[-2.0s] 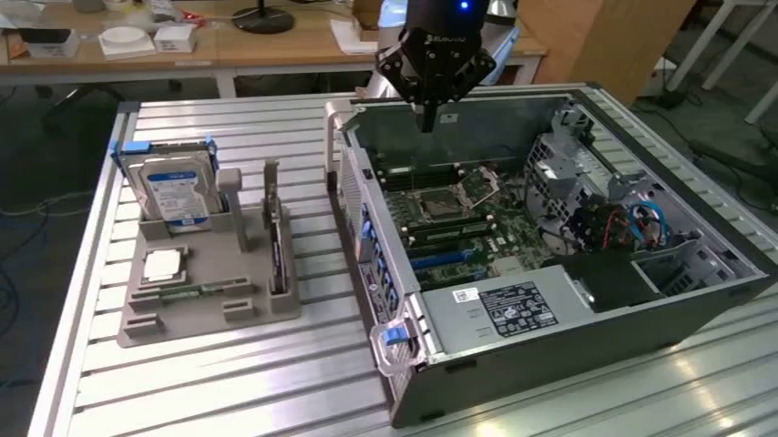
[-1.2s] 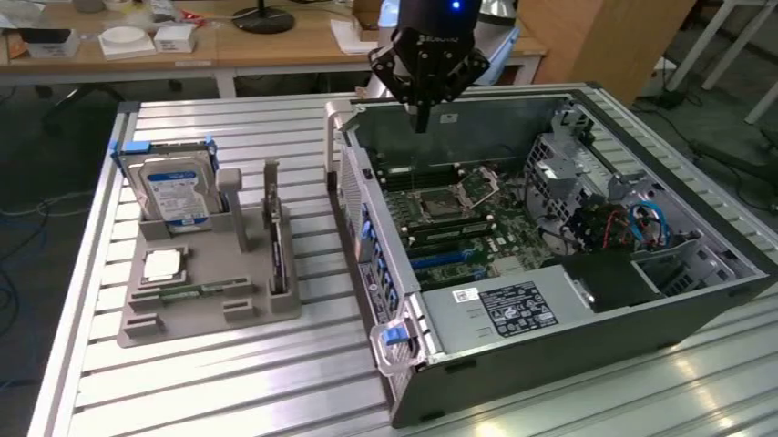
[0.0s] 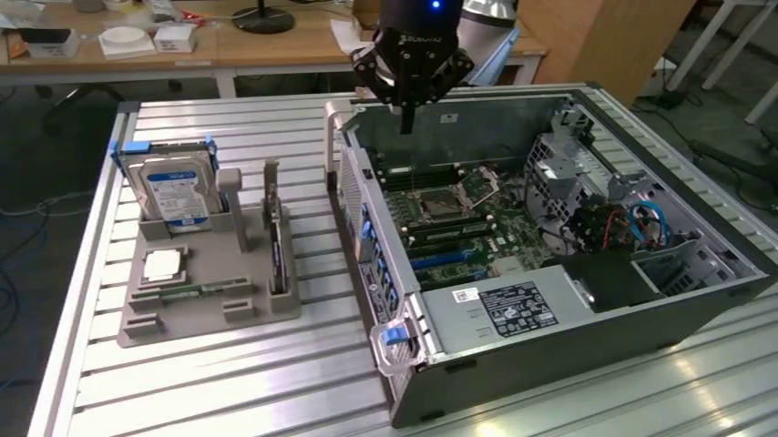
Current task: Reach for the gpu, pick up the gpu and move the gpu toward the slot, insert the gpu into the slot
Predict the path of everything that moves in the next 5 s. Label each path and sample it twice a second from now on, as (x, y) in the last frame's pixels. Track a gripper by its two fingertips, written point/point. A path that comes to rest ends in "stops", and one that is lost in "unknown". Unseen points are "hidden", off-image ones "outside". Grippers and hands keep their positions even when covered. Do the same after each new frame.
gripper: (403, 129)/(403, 129) (396, 130)/(396, 130) (387, 131)/(387, 131) (379, 132)/(379, 132) (372, 132)/(371, 132) (365, 133)/(365, 133) (357, 134)/(357, 134) (348, 135)/(348, 135) (340, 135)/(339, 135) (331, 136)/(331, 136) (322, 137)/(322, 137)

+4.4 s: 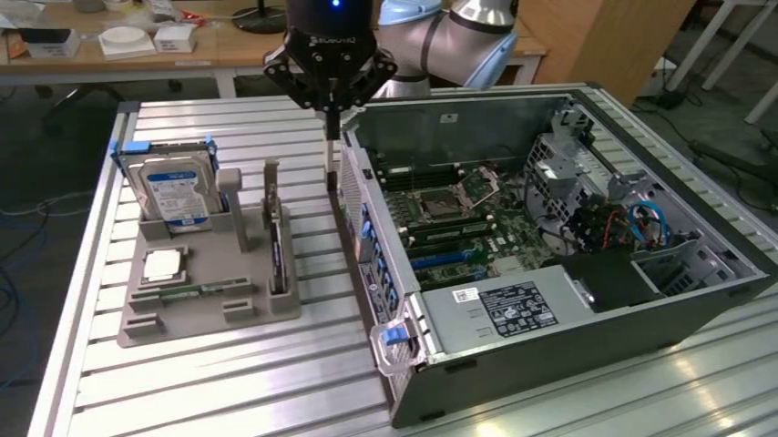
gripper: (333, 136)/(332, 136) (324, 137)/(324, 137) (316, 138)/(316, 138) (307, 138)/(307, 138) (298, 139)/(298, 139) (291, 140)/(291, 140) (284, 141)/(284, 141) (277, 141)/(277, 141) (271, 142)/(271, 142) stops

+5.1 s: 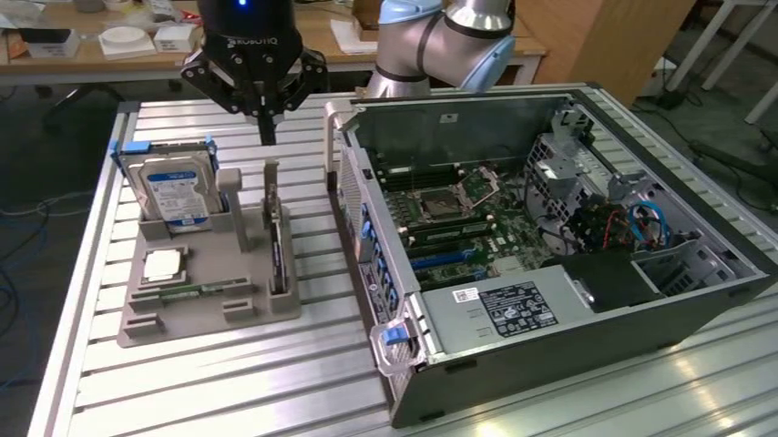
gripper: (269, 142)/(269, 142) (270, 142)/(269, 142) (278, 142)/(260, 143) (287, 142)/(251, 144) (286, 146)/(251, 151) (285, 153)/(250, 158) (285, 161)/(250, 166) (285, 167)/(251, 172) (286, 174)/(252, 178) (286, 180)/(253, 184) (287, 186)/(253, 190)

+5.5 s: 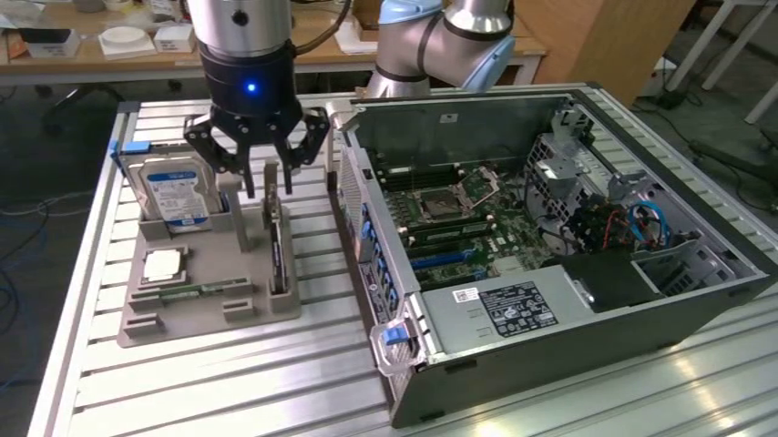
gripper: (287, 190)/(254, 193) (288, 193)/(254, 197) (288, 199)/(255, 202) (288, 204)/(255, 207) (287, 209)/(255, 213) (287, 215)/(256, 219) (288, 220)/(257, 224) (288, 225)/(256, 229) (287, 229)/(256, 233) (288, 234)/(257, 237) (289, 236)/(259, 239)

